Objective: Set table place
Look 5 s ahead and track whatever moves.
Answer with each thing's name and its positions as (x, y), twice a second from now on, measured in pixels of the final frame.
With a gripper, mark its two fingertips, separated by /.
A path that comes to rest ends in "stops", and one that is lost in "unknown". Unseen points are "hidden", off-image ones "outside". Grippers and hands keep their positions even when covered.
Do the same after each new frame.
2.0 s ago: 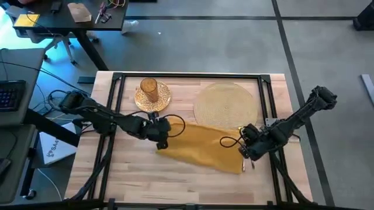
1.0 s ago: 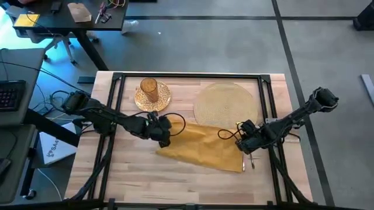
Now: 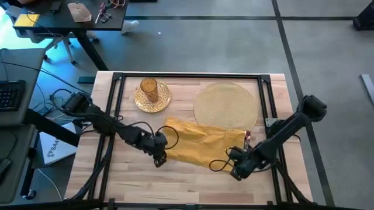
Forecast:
yellow cloth napkin: (201, 145) (193, 153) (193, 153) (193, 153) (194, 156) (195, 160) (193, 160) (191, 161) (192, 159) (192, 148) (185, 143)
left gripper: (162, 151)/(164, 140) (149, 157)/(151, 146) (149, 155)/(146, 146) (151, 154)/(148, 146) (155, 158)/(153, 151) (159, 165)/(160, 160) (155, 167)/(156, 164) (151, 170)/(152, 167) (151, 163)/(152, 160) (157, 145)/(158, 142) (164, 135)/(164, 132)
right gripper: (231, 167)/(234, 156) (214, 181)/(217, 170) (209, 173)/(213, 162) (203, 154)/(206, 143) (196, 141)/(198, 131) (183, 128)/(185, 117) (170, 134)/(174, 126) (157, 140)/(162, 134) (166, 133)/(168, 131) (184, 124)/(185, 122) (204, 140)/(205, 137)

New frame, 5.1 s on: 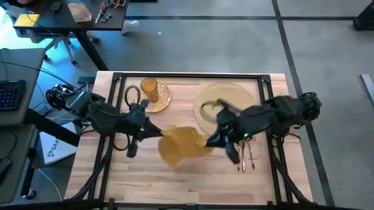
yellow cloth napkin: (183, 145) (189, 130) (196, 99) (199, 126) (195, 142) (197, 139) (197, 136) stops
left gripper: (163, 136)/(163, 134) (173, 93)/(172, 90) (176, 97)/(176, 94) (173, 144)/(173, 142) (167, 162)/(168, 160) (178, 137)/(179, 135) (185, 121)/(186, 118) (188, 122)/(189, 113) (191, 125)/(191, 111) stops
right gripper: (206, 145)/(206, 143) (207, 103)/(208, 100) (210, 106)/(211, 103) (205, 154)/(206, 151) (202, 173)/(203, 171) (207, 148)/(207, 146) (209, 130)/(210, 128) (209, 124)/(209, 122) stops

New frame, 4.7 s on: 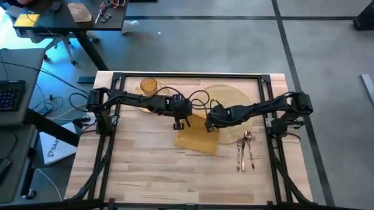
left gripper: (190, 127)/(189, 112) (191, 124)/(190, 111) (192, 122)/(190, 110) (191, 124)/(190, 111) (189, 128)/(190, 115) (187, 132)/(189, 119) (186, 134)/(189, 120) (184, 135)/(188, 121) (183, 135)/(187, 121) (181, 132)/(184, 120) (180, 130)/(183, 120)
right gripper: (207, 123)/(207, 121) (208, 123)/(209, 119) (210, 124)/(210, 117) (210, 126)/(210, 118) (210, 131)/(210, 120) (210, 136)/(209, 123) (210, 137)/(209, 125) (206, 131)/(206, 124) (204, 131)/(204, 126) (207, 130)/(207, 124) (207, 129)/(207, 123)

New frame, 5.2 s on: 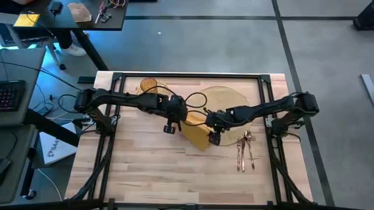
yellow cloth napkin: (196, 130) (195, 131) (193, 130) (184, 134) (176, 127) (170, 122) (165, 134) (164, 135) (165, 137) (167, 140) (169, 143)
left gripper: (181, 130)/(183, 120) (181, 133)/(184, 120) (179, 131)/(182, 119) (166, 131)/(168, 125) (157, 131)/(158, 128) (152, 137)/(153, 134) (146, 147)/(147, 140) (144, 142)/(144, 131) (146, 141)/(146, 130) (151, 142)/(152, 132) (156, 143)/(159, 134)
right gripper: (207, 128)/(207, 123) (204, 131)/(204, 125) (201, 130)/(201, 125) (197, 131)/(198, 128) (192, 128)/(193, 125) (188, 130)/(188, 127) (188, 142)/(187, 134) (184, 135)/(183, 122) (180, 135)/(180, 123) (179, 143)/(179, 131) (179, 151)/(178, 139)

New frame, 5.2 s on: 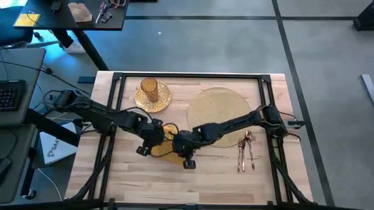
yellow cloth napkin: (169, 144) (171, 146) (173, 147) (175, 148) (180, 150) (185, 157) (187, 160) (187, 160) stops
left gripper: (158, 143)/(161, 135) (162, 146)/(167, 135) (166, 148)/(171, 136) (164, 151)/(169, 140) (158, 155)/(162, 143) (157, 161)/(161, 147) (163, 158)/(165, 146) (167, 153)/(166, 144) (172, 142)/(169, 135) (173, 138)/(170, 132) (172, 144)/(172, 140)
right gripper: (178, 154)/(178, 142) (181, 158)/(182, 146) (185, 162)/(187, 150) (190, 165)/(191, 155) (197, 172)/(198, 167) (207, 183)/(208, 179) (202, 164)/(203, 153) (194, 150)/(196, 140) (194, 145)/(197, 137) (196, 142)/(199, 137) (195, 145)/(198, 141)

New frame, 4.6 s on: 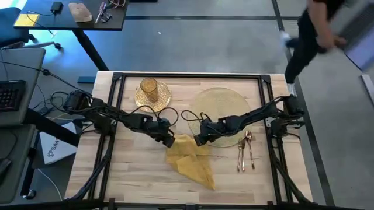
yellow cloth napkin: (189, 160) (188, 163) (187, 166) (186, 168) (185, 169) (183, 169) (180, 170) (177, 170) stops
left gripper: (174, 138)/(171, 132) (172, 145)/(172, 142) (165, 154)/(166, 151) (157, 161)/(159, 158) (151, 167)/(154, 163) (149, 170)/(153, 164) (150, 172)/(154, 165) (145, 181)/(152, 171) (144, 186)/(151, 174) (148, 186)/(154, 174) (149, 186)/(155, 174)
right gripper: (196, 142)/(199, 136) (195, 146)/(198, 142) (199, 156)/(200, 153) (200, 165)/(202, 161) (200, 171)/(201, 165) (197, 174)/(199, 168) (196, 182)/(196, 172) (192, 189)/(191, 176) (191, 188)/(191, 177) (189, 187)/(191, 175) (190, 186)/(192, 174)

